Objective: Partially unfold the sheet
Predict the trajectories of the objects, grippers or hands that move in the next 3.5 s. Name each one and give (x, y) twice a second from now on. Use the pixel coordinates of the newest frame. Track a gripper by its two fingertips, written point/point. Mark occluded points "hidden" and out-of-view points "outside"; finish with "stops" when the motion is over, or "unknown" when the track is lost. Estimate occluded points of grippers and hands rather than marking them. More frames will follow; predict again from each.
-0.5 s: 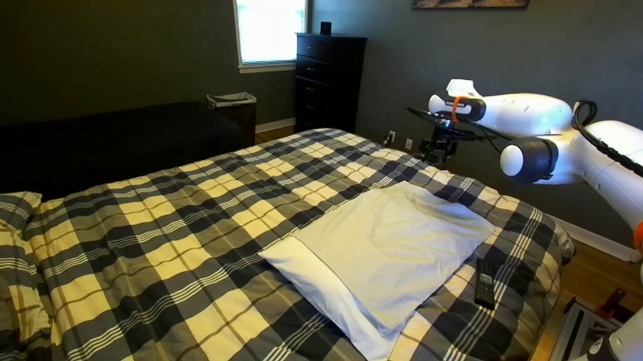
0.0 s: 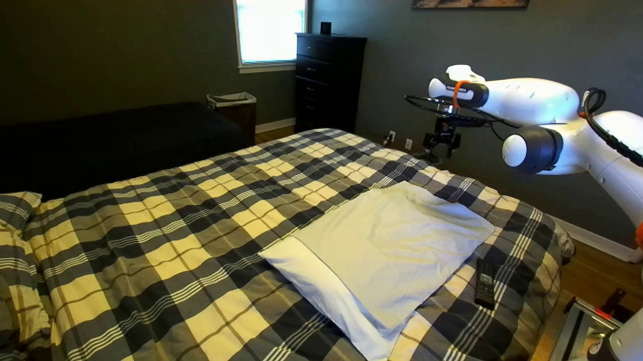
gripper: (449, 158)/(431, 159) (449, 157)/(431, 158) (451, 145)/(435, 147) (446, 143)/(431, 145) (432, 148)/(418, 150) (419, 149)/(404, 152) (417, 145)/(401, 148) (424, 136)/(408, 139)

